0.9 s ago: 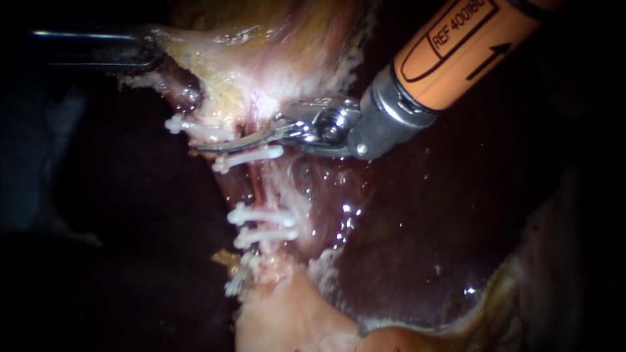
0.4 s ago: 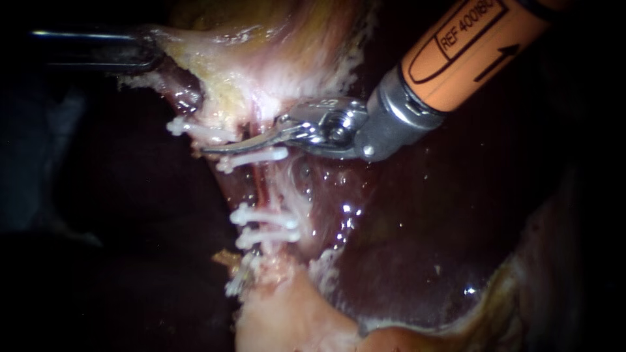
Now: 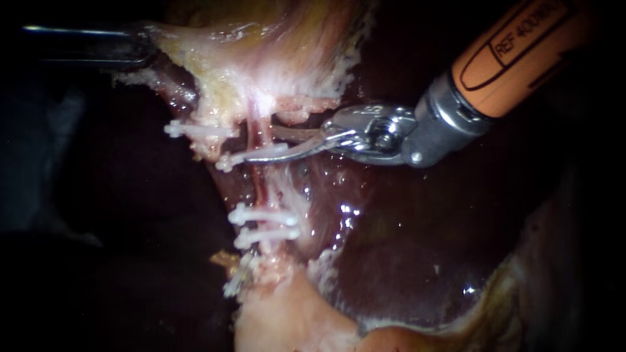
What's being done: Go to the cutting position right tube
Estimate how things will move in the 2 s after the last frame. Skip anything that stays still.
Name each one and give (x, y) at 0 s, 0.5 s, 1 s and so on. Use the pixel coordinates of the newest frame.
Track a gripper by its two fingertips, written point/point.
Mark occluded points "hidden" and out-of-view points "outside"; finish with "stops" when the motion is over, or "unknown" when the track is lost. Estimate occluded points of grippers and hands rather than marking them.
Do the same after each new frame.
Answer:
right gripper (curved scissors): (238, 160)/(247, 128) (273, 181)/(275, 144) (257, 210)/(266, 173) (216, 208)/(230, 175) (196, 216)/(212, 182)

